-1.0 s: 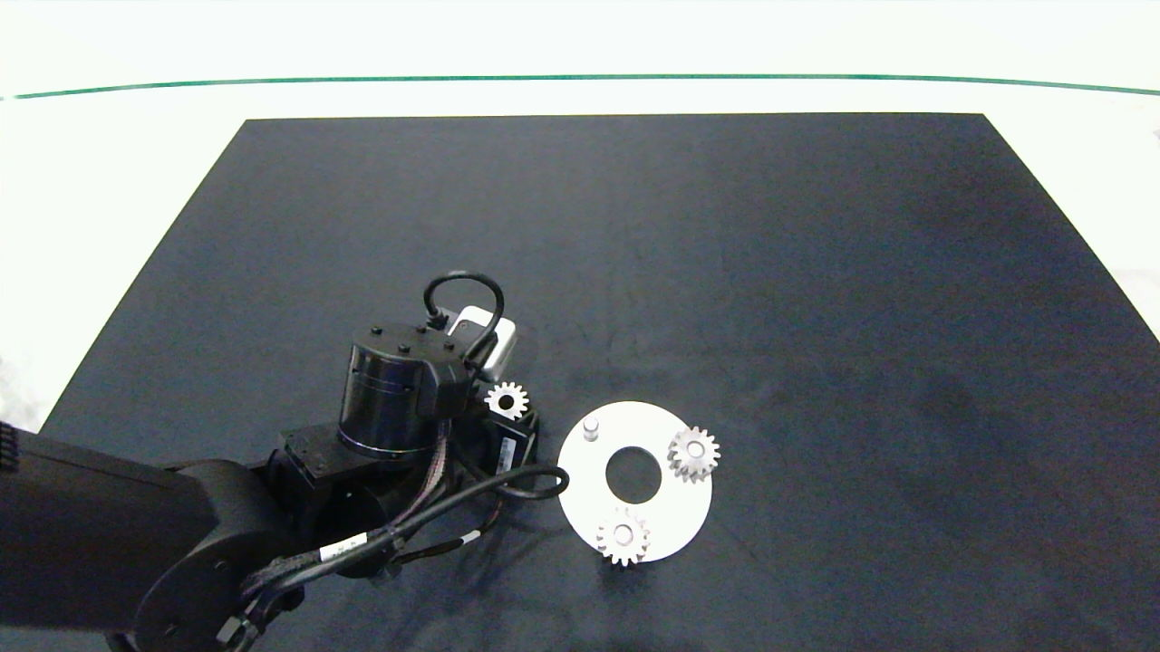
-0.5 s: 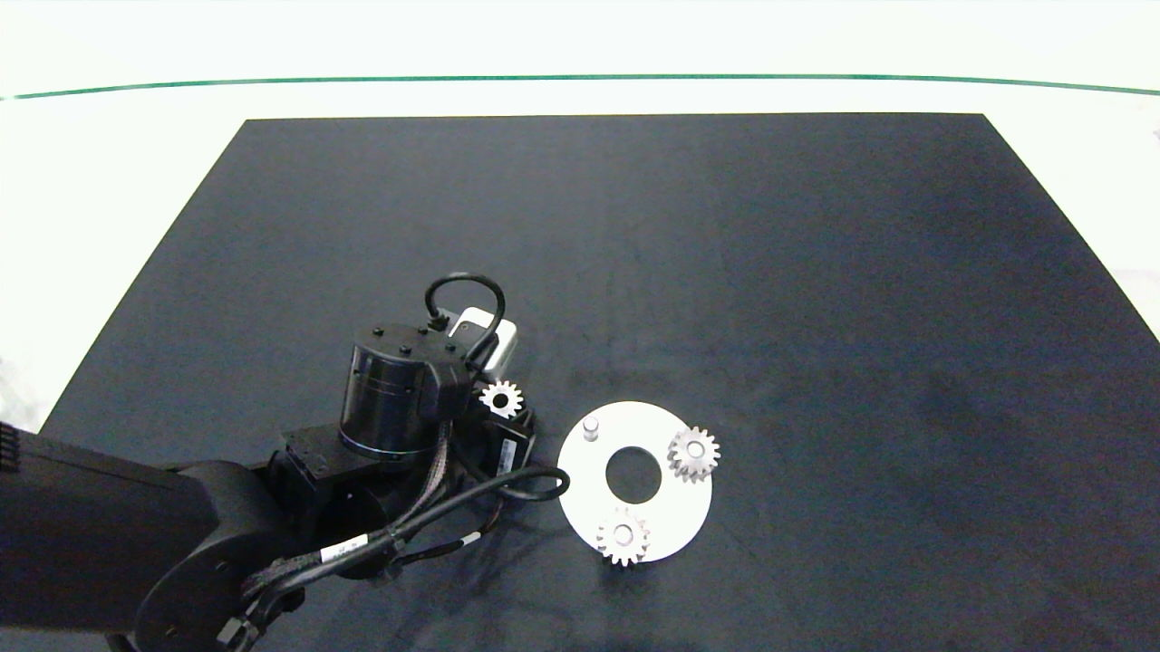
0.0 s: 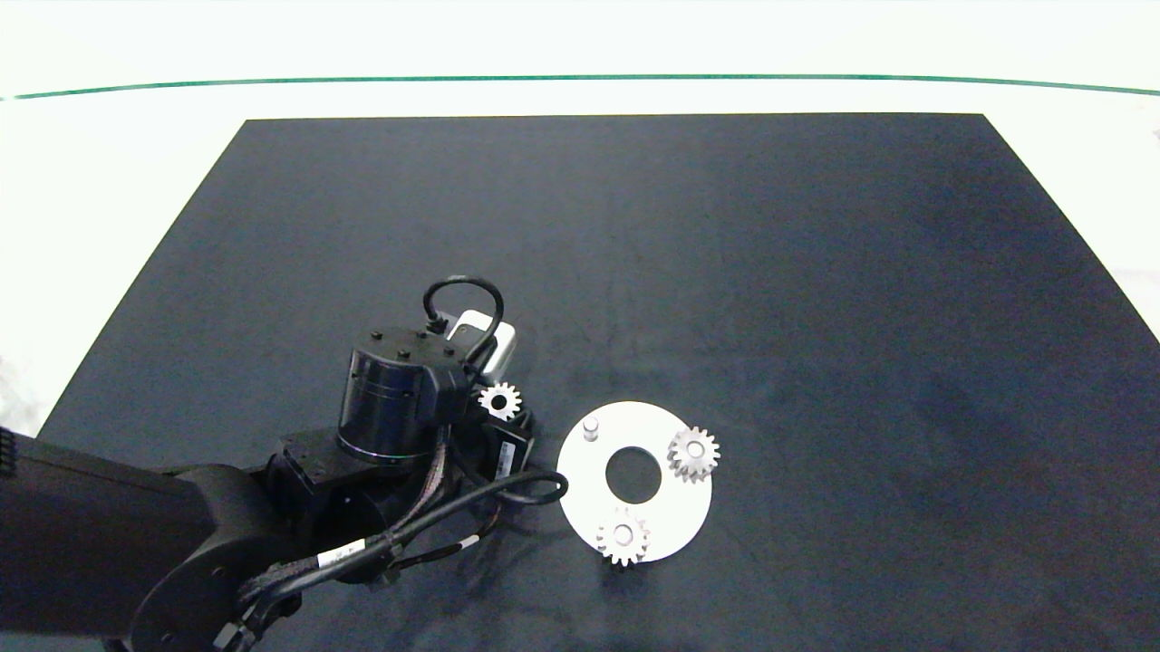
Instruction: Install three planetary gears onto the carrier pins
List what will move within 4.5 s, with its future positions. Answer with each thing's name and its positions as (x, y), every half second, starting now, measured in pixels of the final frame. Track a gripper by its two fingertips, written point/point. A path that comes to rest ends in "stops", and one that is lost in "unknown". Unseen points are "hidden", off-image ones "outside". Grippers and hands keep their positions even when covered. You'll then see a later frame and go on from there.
small silver gear: (500, 402) (490, 405) (555, 404) (599, 412) (613, 420) (606, 418) (596, 417) (592, 417) (589, 424) (587, 427)
robot's left gripper: (489, 400)/(508, 409) (481, 401)/(499, 411) (549, 397)/(571, 410) (591, 404)/(611, 417) (601, 409)/(620, 421) (593, 409)/(611, 420) (582, 406)/(600, 418) (579, 408)/(597, 419) (543, 395)/(632, 455) (541, 387)/(633, 447)

